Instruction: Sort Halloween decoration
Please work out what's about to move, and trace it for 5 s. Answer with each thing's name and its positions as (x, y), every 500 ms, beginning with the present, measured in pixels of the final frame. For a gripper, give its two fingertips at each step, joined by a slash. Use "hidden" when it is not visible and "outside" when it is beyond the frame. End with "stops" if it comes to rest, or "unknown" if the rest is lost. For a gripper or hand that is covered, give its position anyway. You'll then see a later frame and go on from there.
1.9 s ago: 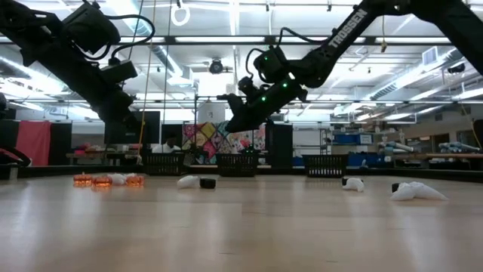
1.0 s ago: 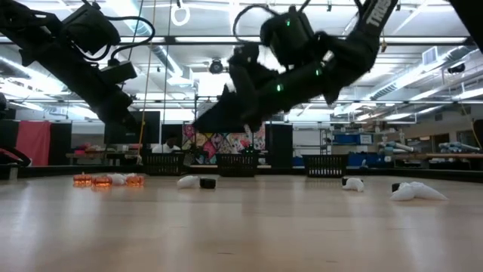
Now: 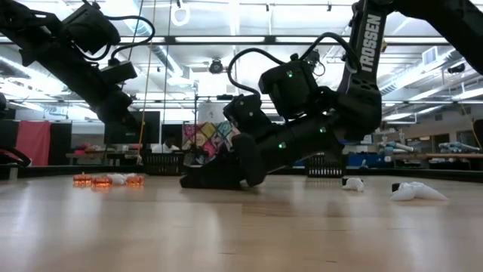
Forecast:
white ghost figure: hidden hidden hidden hidden hidden (244, 181) (251, 179) (263, 174) (272, 168) hidden hidden
robot's right gripper: (189, 192)/(193, 190) (208, 183)/(210, 179) (232, 173)/(232, 166) (247, 181)/(248, 171) (249, 185)/(250, 175) (242, 184)/(245, 178) (244, 184)/(245, 183) (258, 172)/(259, 171) (279, 159)/(281, 157) (312, 141)/(315, 139) (310, 145)/(317, 143)

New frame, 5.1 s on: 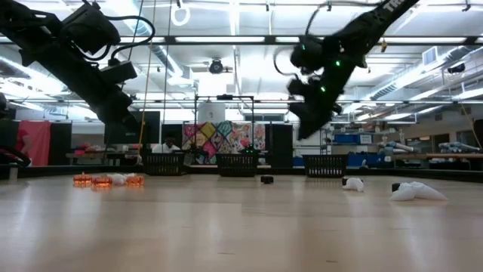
small black cauldron: (267, 180) (267, 180) (257, 179) (249, 179) (240, 161) hidden hidden hidden hidden hidden hidden
robot's right gripper: (298, 140)/(304, 138) (266, 128)/(271, 131) (259, 174)/(266, 171) (257, 185)/(260, 183) (249, 165)/(250, 165) (233, 137)/(235, 136) (234, 141)/(240, 139) (197, 117)/(203, 118) (145, 146)/(156, 149) (125, 181)/(138, 180) (133, 181)/(140, 180)

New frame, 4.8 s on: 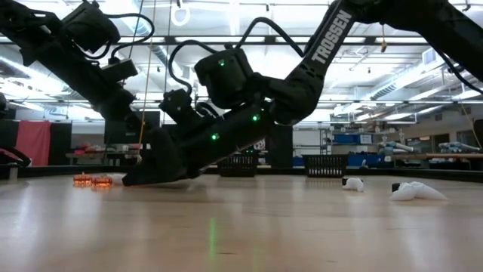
robot's left gripper: (140, 125)/(140, 125) (139, 126)/(139, 126) (142, 119)/(142, 119) (140, 117)/(140, 117) (140, 117)/(140, 117) (154, 117)/(154, 117) (143, 112)/(138, 109) (102, 146)/(86, 143) (89, 174)/(72, 176) (85, 181)/(70, 184) (81, 179)/(75, 181)
robot's right gripper: (130, 181)/(140, 180) (146, 173)/(152, 172) (165, 135)/(170, 136) (172, 126)/(178, 128) (169, 140)/(178, 142) (176, 108)/(184, 108) (219, 103)/(225, 105) (226, 103)/(232, 104) (227, 105)/(232, 106) (229, 111)/(234, 111) (230, 112)/(235, 112)

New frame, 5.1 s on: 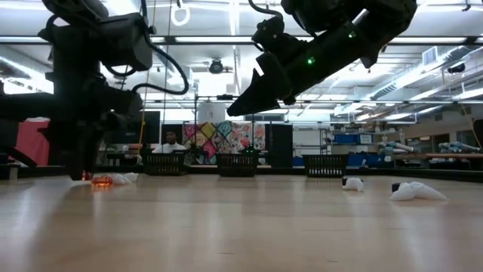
translucent orange pumpkin: (84, 175) (98, 175) (113, 171) (128, 168) (140, 166) hidden hidden hidden hidden hidden hidden
robot's left gripper: (83, 177)/(78, 178) (97, 173)/(93, 174) (117, 165)/(114, 166) (128, 166)/(125, 167) (150, 155)/(148, 156) (169, 135)/(170, 137) (170, 133)/(171, 137) (142, 140)/(136, 139) (145, 152)/(142, 153) (146, 170)/(144, 174) (134, 183)/(132, 186)
robot's right gripper: (230, 112)/(235, 112) (235, 121)/(240, 120) (240, 126)/(244, 124) stops

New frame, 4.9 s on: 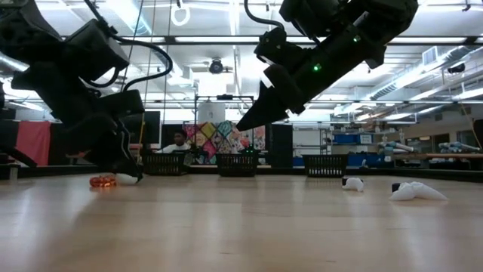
white ghost figure: (128, 178) (129, 177) (132, 175) (160, 155) hidden hidden hidden hidden hidden hidden hidden
robot's left gripper: (136, 181)/(134, 185) (127, 182)/(125, 184) (128, 181)/(127, 181) (159, 158)/(159, 158) (194, 124)/(194, 124) (262, 121)/(263, 121) (312, 129)/(313, 128) (317, 138)/(320, 138) (329, 130)/(334, 130) (309, 139)/(309, 139) (176, 158)/(166, 157)
robot's right gripper: (239, 127)/(244, 127) (240, 128)/(245, 128) (242, 130)/(247, 130) (289, 136)/(292, 132) (336, 139)/(342, 133) (364, 124)/(371, 117) (379, 129)/(389, 125) (372, 123)/(381, 120) (377, 123)/(385, 120) (366, 128)/(372, 127) (335, 116)/(339, 118)

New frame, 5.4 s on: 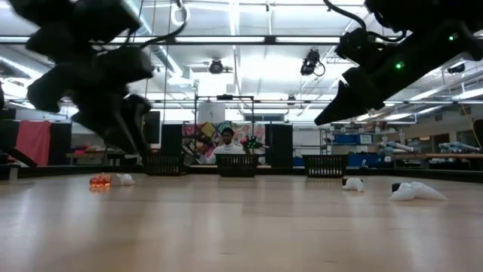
translucent orange pumpkin: (103, 180) (103, 180) (100, 180) (99, 180) (92, 180) stops
robot's left gripper: (143, 152)/(134, 152) (130, 163)/(124, 164) (123, 174)/(114, 177) (113, 184)/(102, 186) (106, 187)/(103, 188) (114, 178)/(113, 178) (124, 167)/(123, 167) (116, 165)/(113, 164) (105, 176)/(91, 175) (104, 186)/(92, 187) (100, 184)/(95, 185)
robot's right gripper: (315, 122)/(320, 121) (296, 124)/(300, 123) (289, 121)/(292, 121) stops

